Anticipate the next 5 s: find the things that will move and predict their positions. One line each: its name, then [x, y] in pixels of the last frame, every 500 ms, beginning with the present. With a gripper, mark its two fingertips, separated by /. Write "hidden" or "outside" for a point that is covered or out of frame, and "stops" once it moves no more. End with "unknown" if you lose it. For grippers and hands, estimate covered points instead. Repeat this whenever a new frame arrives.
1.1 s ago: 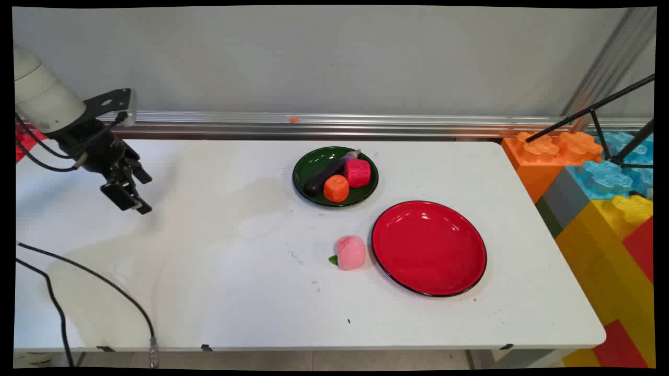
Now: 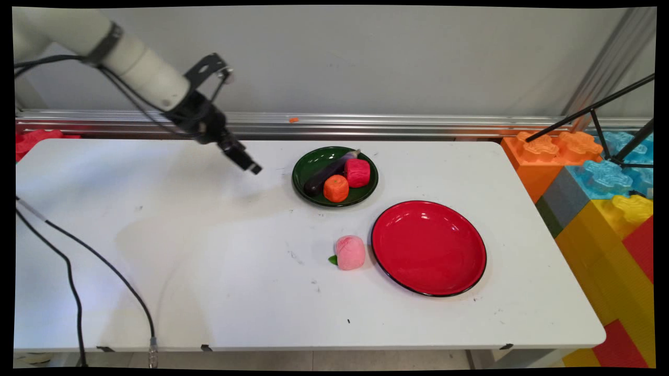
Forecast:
black robot gripper: [257, 171]/[249, 160] [288, 175]/[281, 163] [318, 178]/[314, 166] [337, 189]/[335, 171] [347, 192]/[341, 174] [354, 196]/[343, 176] [358, 200]/[344, 179] [356, 196]/[344, 183] [356, 194]/[345, 182] [356, 192]/[345, 180] [352, 198]/[342, 185]

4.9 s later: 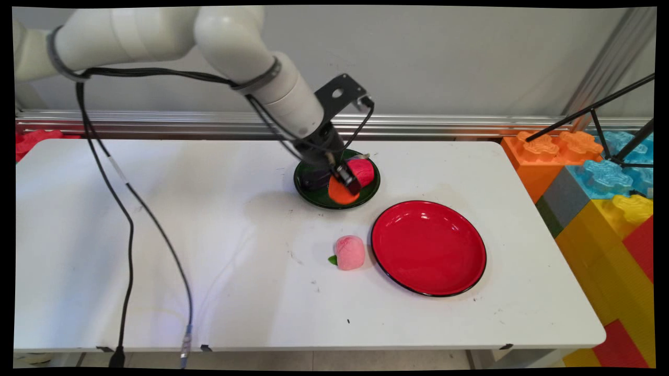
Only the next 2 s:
orange toy fruit: [344, 188] [322, 236] [295, 263] [287, 277] [287, 279]
black robot gripper: [355, 191]/[345, 179] [328, 246]/[325, 226] [294, 276]/[298, 253] [282, 291]/[292, 265] [280, 295]/[293, 264]

